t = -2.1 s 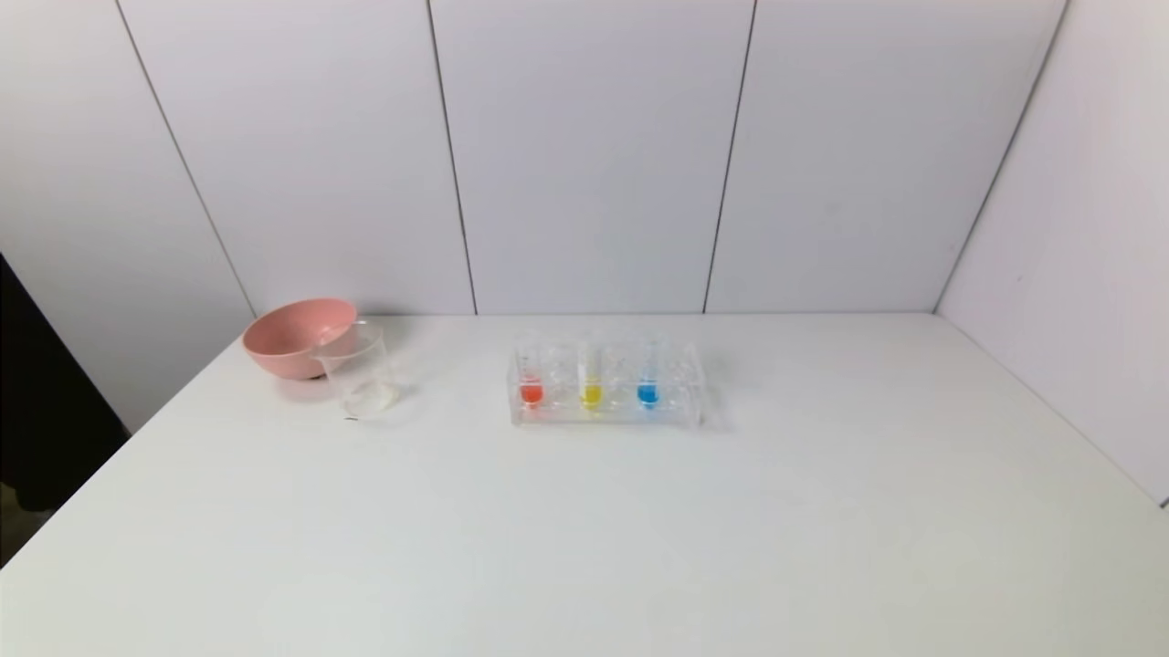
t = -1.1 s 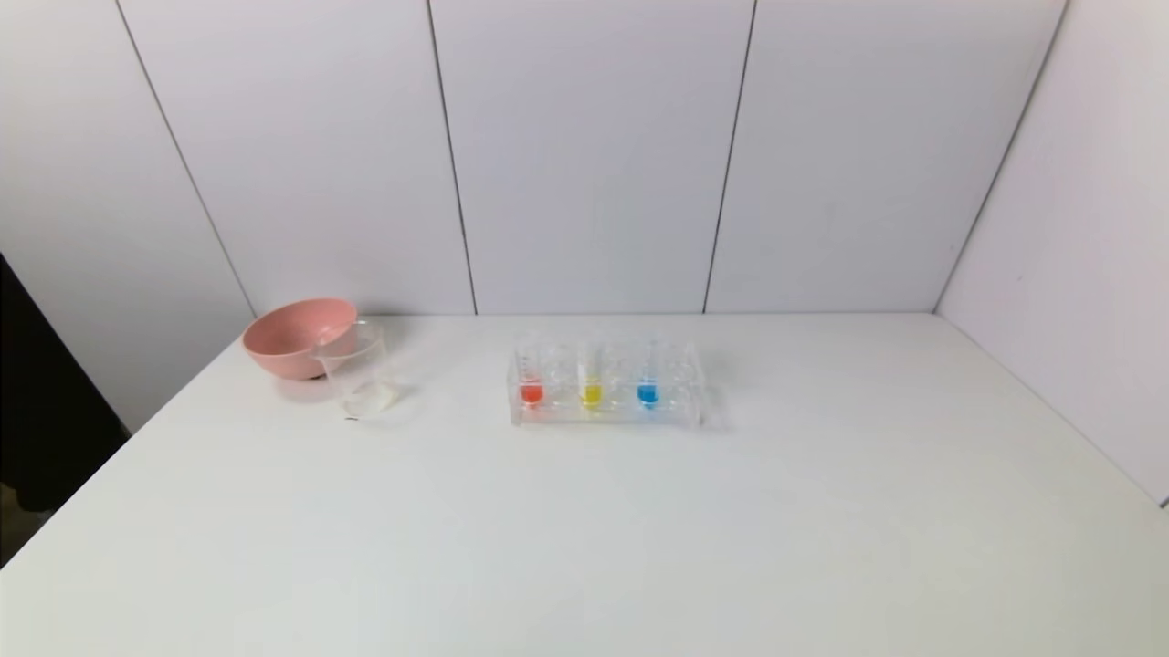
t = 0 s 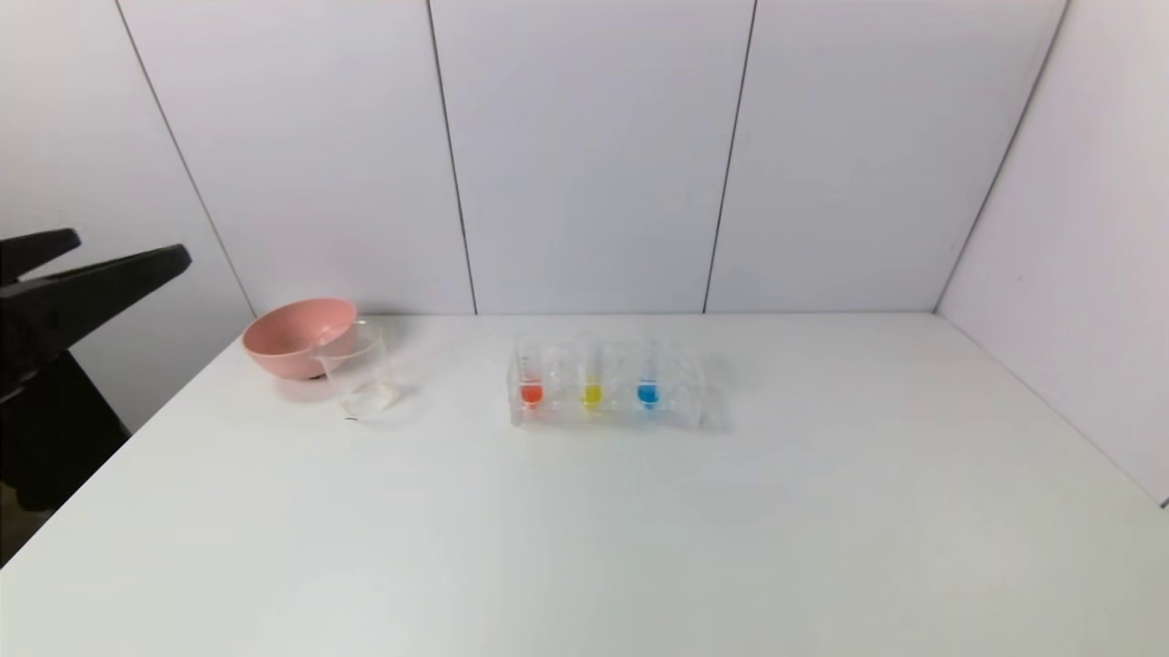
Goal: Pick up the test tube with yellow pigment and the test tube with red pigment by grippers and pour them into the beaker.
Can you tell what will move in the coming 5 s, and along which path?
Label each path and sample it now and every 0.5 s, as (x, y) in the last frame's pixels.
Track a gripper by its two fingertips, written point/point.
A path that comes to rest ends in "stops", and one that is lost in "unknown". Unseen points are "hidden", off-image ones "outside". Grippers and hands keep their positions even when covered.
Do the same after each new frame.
robot's left gripper: (73, 252)/(172, 262) (282, 227)/(331, 252) (383, 271)/(409, 322) (451, 296)/(467, 352) (492, 311)/(501, 364) (523, 328)/(533, 378) (532, 326)/(543, 371) (537, 329)/(548, 372) (540, 331)/(551, 370) (542, 335)/(552, 373) (548, 349)/(551, 361)

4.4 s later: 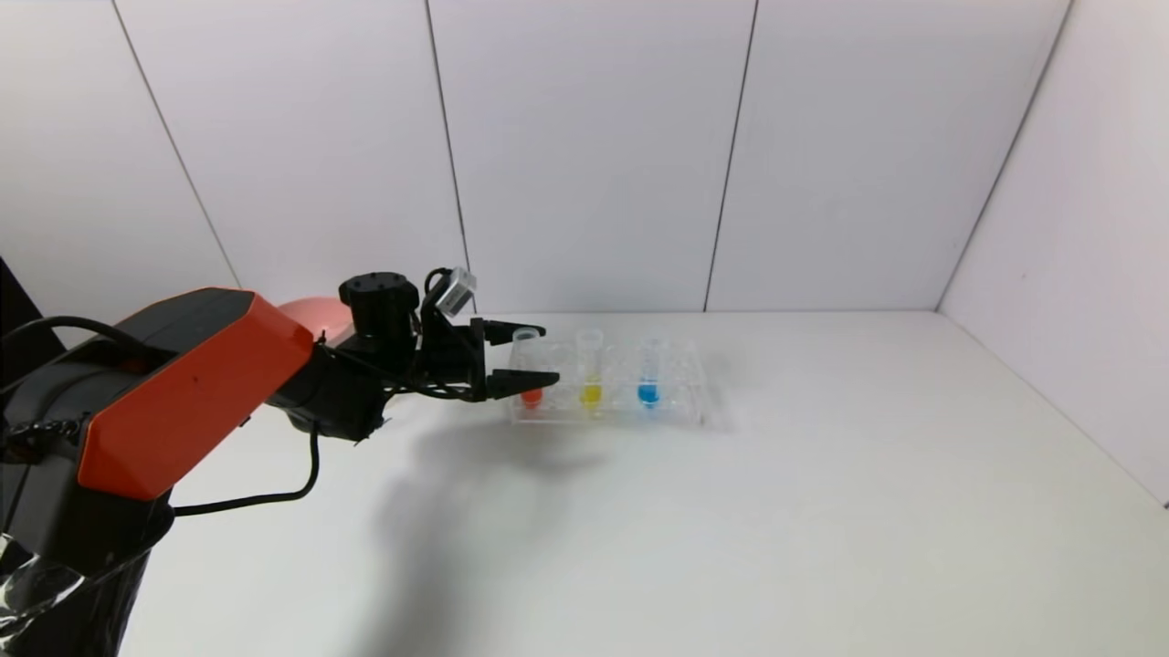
test tube with red pigment: (530, 372) (530, 372) (529, 367) (528, 362) (526, 340) (517, 312) (475, 275) (394, 238) (301, 222) (213, 234) (180, 246)
robot's left gripper: (542, 334)/(552, 373) (547, 347)/(552, 363) (549, 350)/(551, 360) (550, 342)/(553, 352) (547, 318)/(550, 328) (543, 288)/(546, 297) (504, 245)/(510, 251) (411, 206)/(423, 208) (325, 189)/(338, 190) (208, 201)/(223, 201) (189, 218)/(203, 217)

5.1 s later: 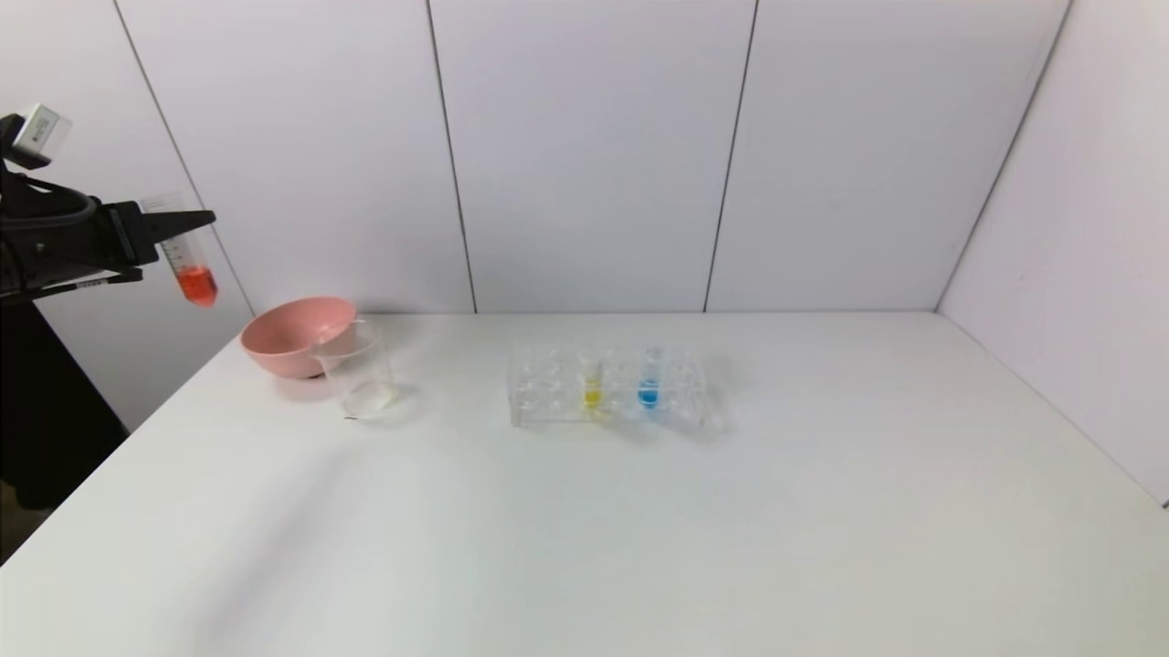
test tube with red pigment: (181, 248) (168, 241) (168, 246) (194, 249) (219, 252) (229, 251) (224, 257) (219, 267) (212, 287) (222, 296) (234, 297)
robot's left gripper: (189, 220)/(204, 218) (170, 211)/(186, 208) (170, 216)/(189, 216) (202, 239)/(220, 242) (232, 224)/(245, 228) (245, 222)/(256, 226) (243, 227)/(252, 233) (243, 243)/(249, 253) (240, 265)/(243, 278) (249, 276)/(253, 290) (260, 280)/(264, 294)

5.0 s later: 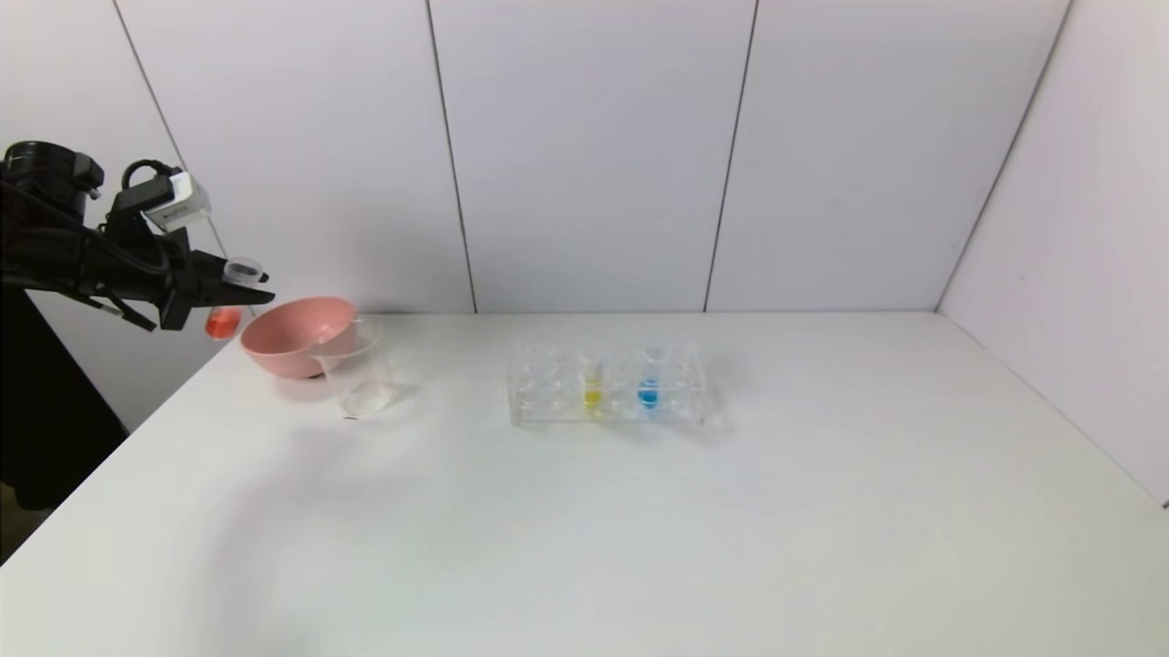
test tube with red pigment: (234, 297) (231, 300) (228, 303) (244, 300) (251, 299) (255, 304) (255, 312) (251, 319) stops
robot's left gripper: (260, 280)/(264, 294) (255, 285)/(261, 299) (256, 286)/(262, 300) (272, 283)/(277, 299) (279, 284)/(283, 300) (285, 292)/(288, 309) (284, 308)/(285, 325) (287, 314)/(289, 331) stops

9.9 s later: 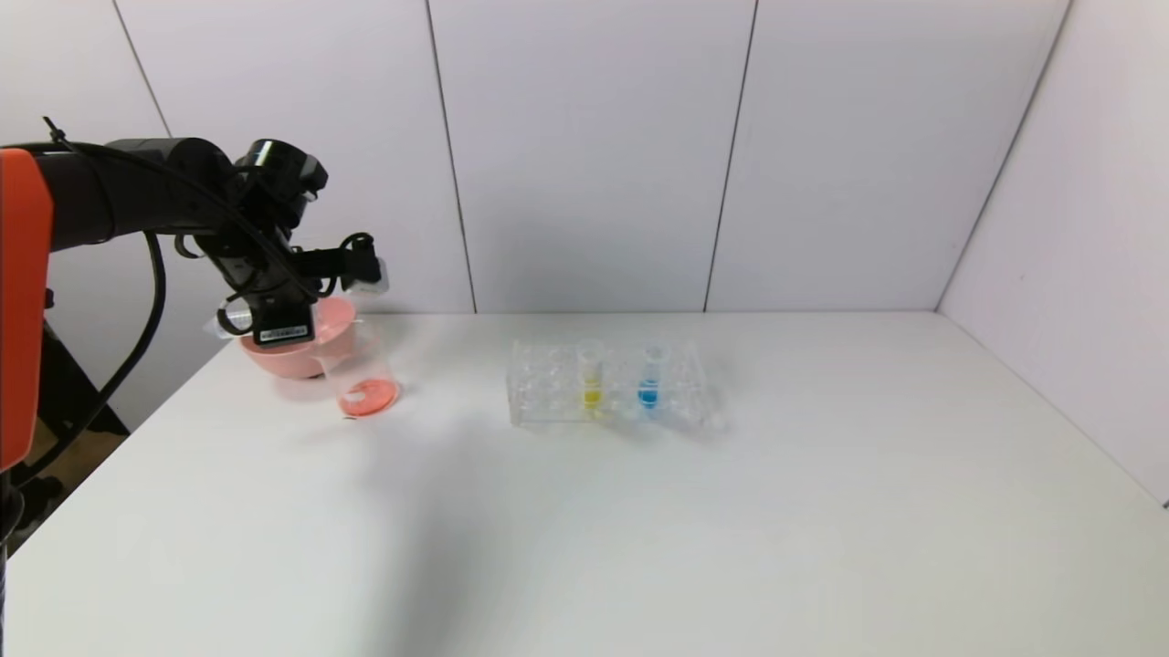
test tube with red pigment: (269, 323) (270, 322) (264, 308) (234, 264) (195, 199) (224, 221) (270, 278) (290, 303) (294, 315) (296, 320) (297, 325)
robot's left gripper: (298, 313)/(301, 331) (300, 312)/(302, 330) (298, 308)/(301, 326) (261, 256)/(276, 271) (190, 142)/(216, 148) (225, 202)/(247, 202) (272, 253)/(291, 251) (290, 277)/(307, 275) (274, 279)/(321, 275) (248, 249)/(321, 243) (260, 202)/(344, 197)

